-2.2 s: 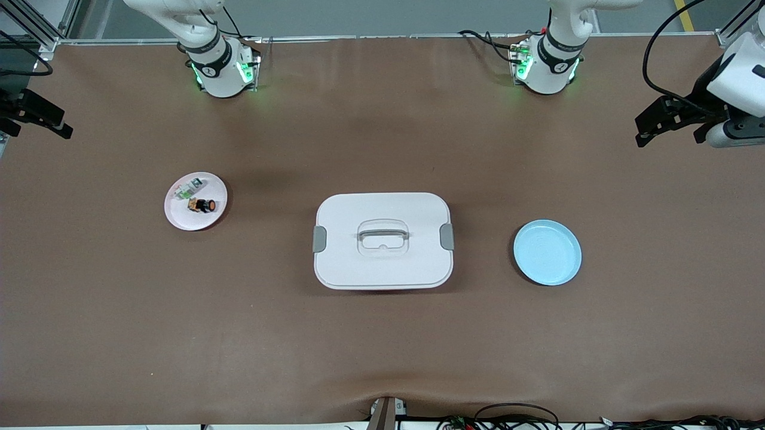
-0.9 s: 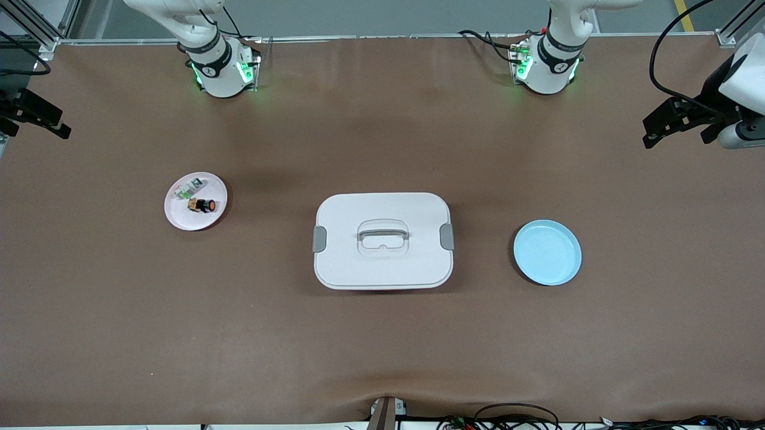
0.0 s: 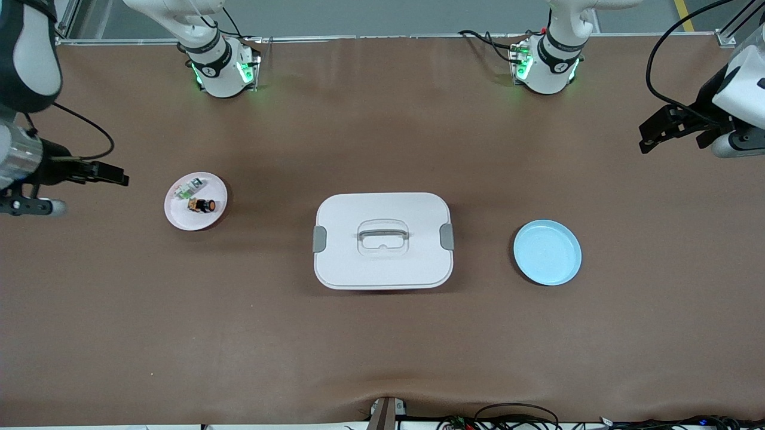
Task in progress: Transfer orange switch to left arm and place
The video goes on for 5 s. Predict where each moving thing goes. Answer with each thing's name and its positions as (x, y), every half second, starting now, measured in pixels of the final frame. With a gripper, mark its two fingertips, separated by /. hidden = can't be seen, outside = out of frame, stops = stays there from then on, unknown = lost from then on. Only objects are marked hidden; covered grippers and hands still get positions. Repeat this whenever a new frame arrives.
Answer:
orange and black switch: (202, 205) (202, 205) (202, 205) (202, 205) (202, 205) (202, 205) (202, 205) (203, 203) (205, 198) (205, 190) (233, 179)
robot's left gripper: (644, 149)/(696, 144) (644, 149)/(696, 144) (644, 149)/(696, 144) (645, 149)/(697, 144) (645, 149)/(698, 144) (651, 149)/(704, 144) (651, 150)/(704, 145) (651, 158)/(702, 153) (651, 161)/(703, 155) (650, 161)/(702, 155) (623, 156)/(672, 152)
robot's right gripper: (87, 179)/(126, 181) (123, 185)/(157, 188) (148, 188)/(179, 190) (163, 193)/(194, 193) (173, 200)/(202, 200) (178, 202)/(206, 202) (182, 204)/(210, 204) (189, 205)/(210, 205) (193, 197)/(213, 199) (183, 183)/(203, 189) (223, 167)/(243, 180)

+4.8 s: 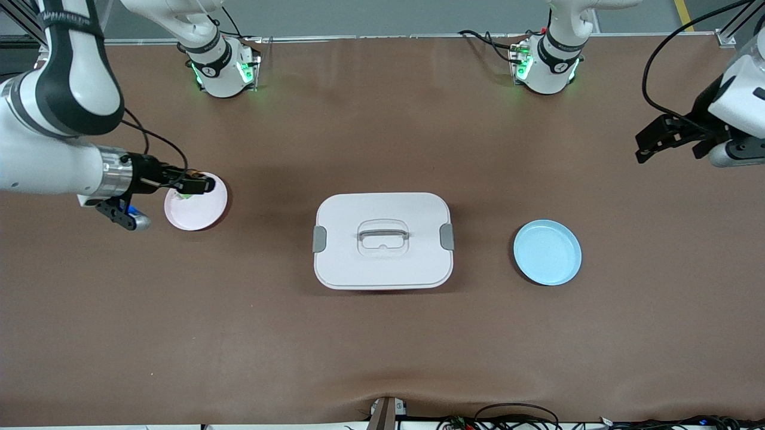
orange and black switch: (204, 185) (273, 170) (338, 163) (391, 166) (431, 169) (442, 162) (444, 159) (446, 159) (448, 159) (450, 159) (493, 190)
robot's left gripper: (640, 159)/(692, 154) (608, 152)/(655, 149) (569, 151)/(615, 154) (522, 158)/(562, 165) (509, 167)/(542, 178) (491, 172)/(520, 183) (463, 164)/(493, 175) (456, 156)/(486, 168) (449, 165)/(474, 175) (443, 172)/(456, 177) (459, 181)/(471, 185)
robot's right gripper: (194, 174)/(214, 184) (271, 155)/(290, 173) (338, 158)/(352, 185) (401, 163)/(410, 192) (436, 166)/(444, 196) (445, 159)/(453, 189) (449, 156)/(456, 187) (453, 160)/(460, 191) (459, 157)/(464, 188) (464, 158)/(466, 191) (467, 158)/(468, 195)

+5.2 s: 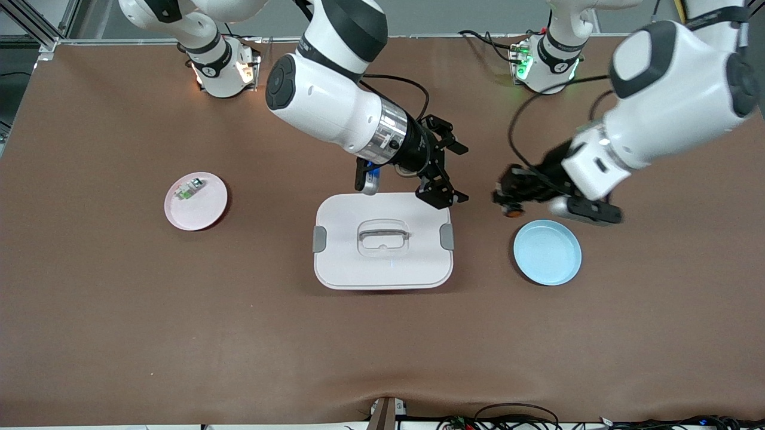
orange and black switch: (512, 203) (592, 236) (579, 241) (565, 246) (556, 249) stops
robot's left gripper: (495, 198)/(508, 201) (576, 229)/(590, 234) (581, 247)/(592, 257) (563, 246)/(568, 257) (552, 244)/(556, 255) (549, 242)/(555, 265) (567, 259)/(592, 288) (594, 270)/(638, 287) (608, 252)/(652, 251) (640, 227)/(685, 218) (642, 155)/(692, 147)
robot's right gripper: (465, 154)/(466, 198) (429, 167)/(445, 204) (342, 178)/(376, 197) (222, 199)/(263, 199) (131, 188)/(177, 185) (79, 184)/(128, 181) (55, 184)/(104, 183) (39, 194)/(88, 194) (20, 188)/(72, 190) (11, 190)/(62, 196) (26, 171)/(72, 181)

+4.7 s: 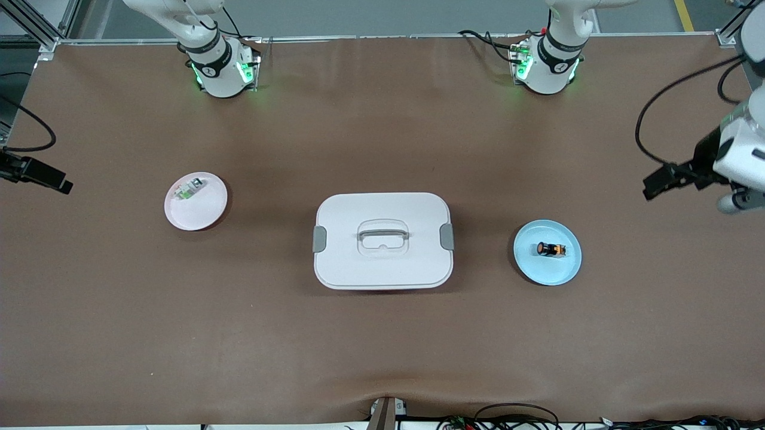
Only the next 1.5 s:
robot's left gripper: (648, 198)/(694, 188) (641, 136)/(693, 131) (642, 124)/(694, 120) (638, 137)/(689, 135)
robot's right gripper: (21, 179)/(68, 190) (26, 169)/(72, 180) (35, 165)/(81, 172) (37, 160)/(82, 160)

